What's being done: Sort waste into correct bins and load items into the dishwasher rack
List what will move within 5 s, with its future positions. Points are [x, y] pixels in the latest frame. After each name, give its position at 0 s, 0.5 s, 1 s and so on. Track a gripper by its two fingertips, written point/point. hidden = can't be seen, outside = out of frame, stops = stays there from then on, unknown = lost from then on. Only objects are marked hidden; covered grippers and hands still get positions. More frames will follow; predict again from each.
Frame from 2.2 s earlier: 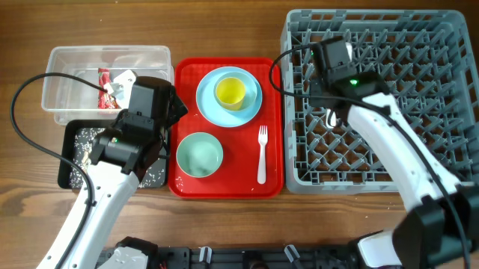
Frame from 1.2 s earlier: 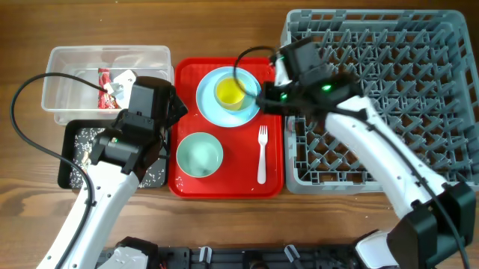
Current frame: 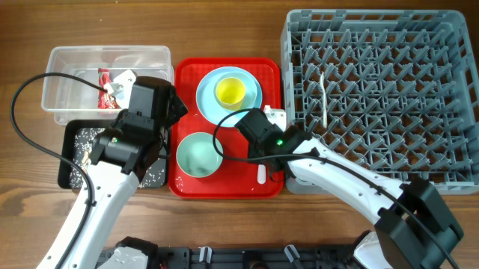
white plastic fork: [262, 153] [263, 154] [263, 151] [279, 131] [324, 97] [320, 106] [315, 108] stops
robot's left gripper: [134, 117]/[169, 95] [134, 117]/[169, 95] [134, 117]/[169, 95] [134, 117]/[169, 95] [134, 117]/[169, 95] [134, 117]/[169, 95] [134, 117]/[169, 95] [134, 117]/[169, 95] [134, 117]/[168, 95] [32, 161]/[60, 125] [11, 180]/[34, 140]
robot's right gripper: [260, 149]/[270, 149] [261, 155]/[272, 156] [262, 154]/[264, 154] [261, 126]/[261, 126] [325, 94]/[326, 94] [322, 94]/[326, 94] [300, 96]/[305, 96] [289, 100]/[295, 101] [242, 122]/[249, 120] [195, 146]/[205, 141] [166, 171]/[175, 161]

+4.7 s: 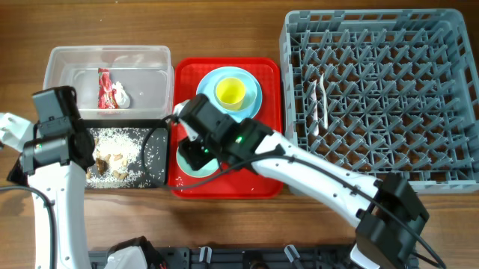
green bowl: [200, 155] [200, 155] [200, 155] [200, 155] [202, 155] [210, 156] [220, 157] [225, 157] [238, 120] [284, 50] [307, 30]
robot's right gripper: [180, 152]/[190, 145] [174, 172]/[182, 163] [183, 173]/[190, 165] [187, 175]/[194, 167] [192, 177]/[197, 171] [198, 178]/[200, 175] [206, 176]/[209, 173] [210, 174]/[210, 174] [217, 133]/[217, 133] [295, 33]/[295, 33] [307, 32]/[307, 32]

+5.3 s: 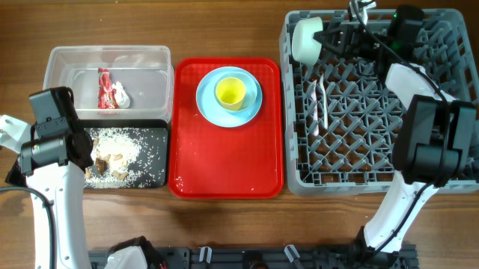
yellow cup: [231, 93] [231, 93] [231, 93] [231, 93] [231, 93] hidden hidden hidden hidden hidden [271, 54]
robot's right gripper: [315, 37]/[315, 37] [337, 35]/[335, 38] [347, 33]/[345, 37] [329, 37]/[346, 40] [216, 98]/[228, 90] [215, 111]/[226, 104] [211, 101]/[221, 94] [215, 101]/[226, 93] [222, 104]/[226, 101] [224, 89]/[224, 89] [279, 55]/[279, 55]

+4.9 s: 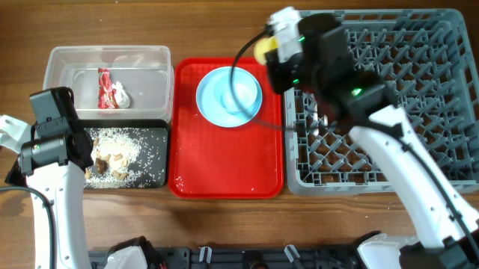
yellow cup: [269, 52] [289, 69] [305, 64] [308, 75] [310, 83] hidden [310, 83] [310, 83] [310, 83] hidden [310, 83]
light blue bowl: [236, 92] [236, 92] [236, 92] [236, 92] [236, 92] [236, 92] hidden hidden hidden [260, 78] [284, 93]
robot's right gripper: [272, 55]/[272, 55] [294, 69]/[294, 69] [308, 84]/[308, 84] [320, 97]/[323, 98] [344, 71]/[349, 70] [253, 87]/[261, 82] [212, 110]/[220, 102] [217, 115]/[224, 109] [219, 102]/[219, 102] [245, 91]/[245, 91] [283, 88]/[283, 88]

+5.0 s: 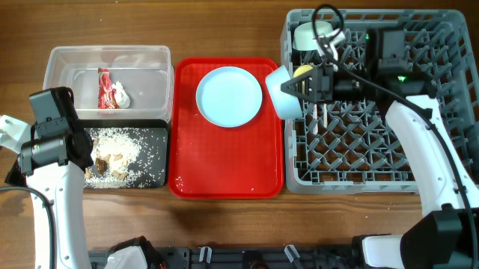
light blue bowl: [284, 93] [304, 111] [313, 116] [321, 123] [325, 136] stops
robot's right gripper: [283, 88]/[283, 88] [307, 104]/[307, 104] [325, 108]/[325, 108] [333, 106]/[334, 109] [333, 99]/[340, 112] [327, 84]/[353, 95] [290, 127]/[324, 125] [293, 142]/[304, 142] [297, 146]/[303, 146] [290, 149]/[300, 149] [293, 152]/[303, 152]

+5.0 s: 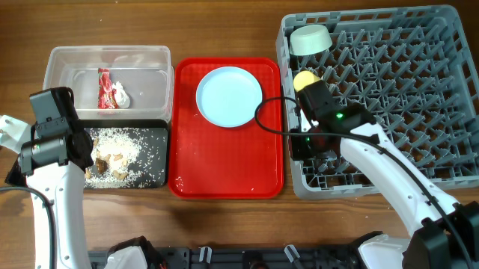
light blue plate: [229, 97] [229, 97] [229, 97] [229, 97] [227, 102] [224, 107] [221, 113] [220, 113] [220, 113] [219, 115] [222, 106]
robot's right gripper: [293, 152]/[303, 152] [286, 153]/[295, 153] [292, 142]/[302, 141] [252, 79]/[253, 79] [217, 122]/[219, 122] [204, 132]/[207, 130] [241, 95]/[256, 90] [248, 105]/[259, 101] [248, 109]/[255, 107] [249, 108]/[249, 108] [253, 89]/[253, 89]

